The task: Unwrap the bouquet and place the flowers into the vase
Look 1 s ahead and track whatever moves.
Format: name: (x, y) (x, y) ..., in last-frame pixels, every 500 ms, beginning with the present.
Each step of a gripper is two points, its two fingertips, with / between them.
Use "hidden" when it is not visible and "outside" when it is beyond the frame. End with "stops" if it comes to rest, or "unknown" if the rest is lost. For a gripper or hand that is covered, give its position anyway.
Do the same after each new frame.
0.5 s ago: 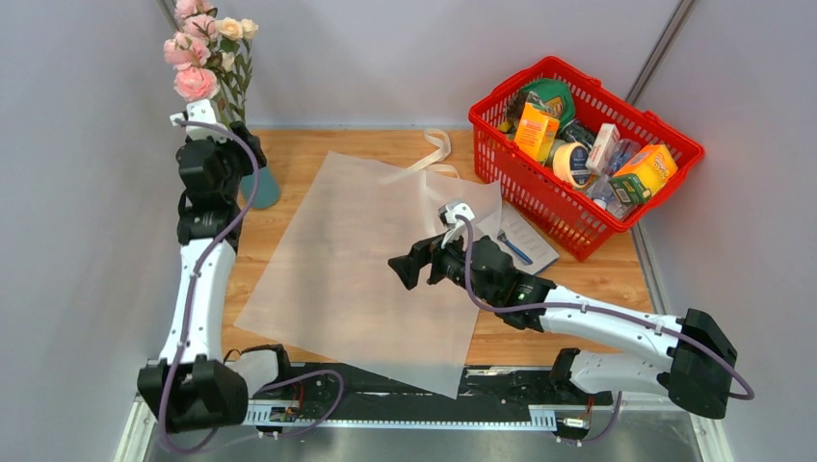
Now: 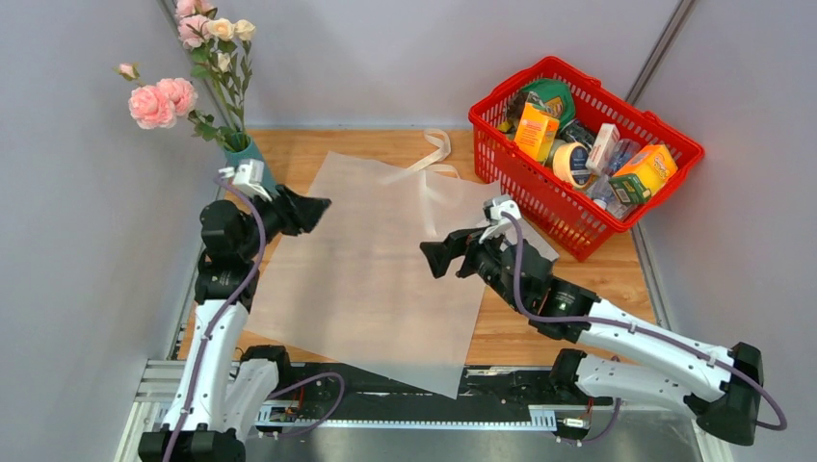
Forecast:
robot's left gripper: (313, 199)/(329, 199) (340, 232)/(353, 240) (338, 232)/(351, 240)
robot's right gripper: (422, 245)/(457, 233) (445, 244)/(480, 236) (446, 248)/(482, 242)

